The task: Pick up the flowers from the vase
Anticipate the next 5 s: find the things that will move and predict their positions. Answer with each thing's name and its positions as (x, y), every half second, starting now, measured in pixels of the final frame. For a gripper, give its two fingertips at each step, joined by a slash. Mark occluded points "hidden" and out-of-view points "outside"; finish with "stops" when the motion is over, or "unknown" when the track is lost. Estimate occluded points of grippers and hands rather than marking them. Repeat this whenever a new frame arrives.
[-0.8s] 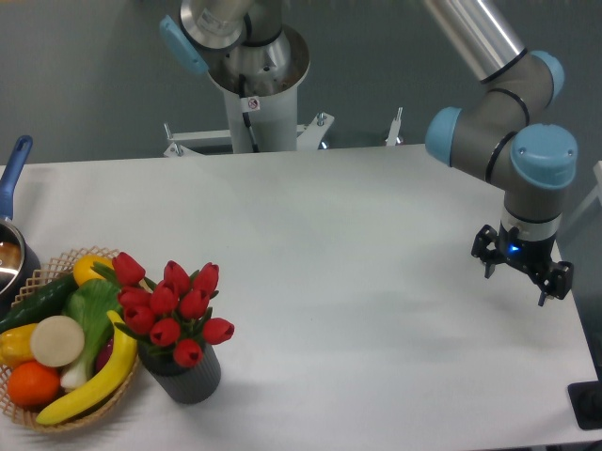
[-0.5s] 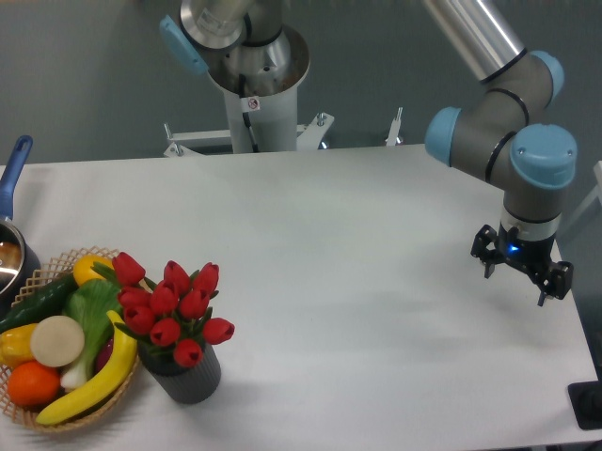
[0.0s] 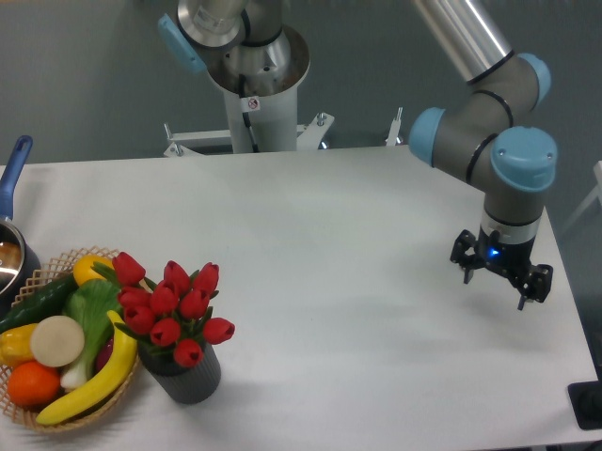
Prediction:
red tulip bouquet: (173, 317) (173, 317) (173, 317) (173, 317) (173, 317) (173, 317) (172, 316) (167, 312) (159, 302) (155, 294) (151, 286)
gripper: (521, 305)/(471, 280) (470, 313)/(417, 291) (387, 330)/(339, 297) (278, 331)/(238, 286) (234, 329)/(199, 279) (208, 347)/(177, 294) (192, 351)/(163, 297) (175, 351)/(149, 296) (158, 336)/(150, 319) (160, 329)/(156, 321) (148, 312)/(144, 303)

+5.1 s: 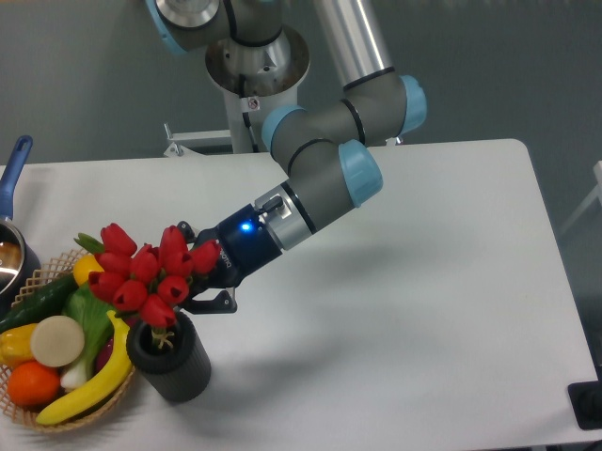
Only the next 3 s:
red tulip bouquet: (150, 285) (153, 269) (156, 254) (177, 236) (198, 218) (267, 218) (336, 217)
gripper: (145, 309)/(140, 300) (140, 298)/(136, 289) (150, 282)/(145, 272) (162, 268)/(155, 258) (183, 254)/(176, 244) (239, 251)/(230, 241) (340, 260)/(324, 250)

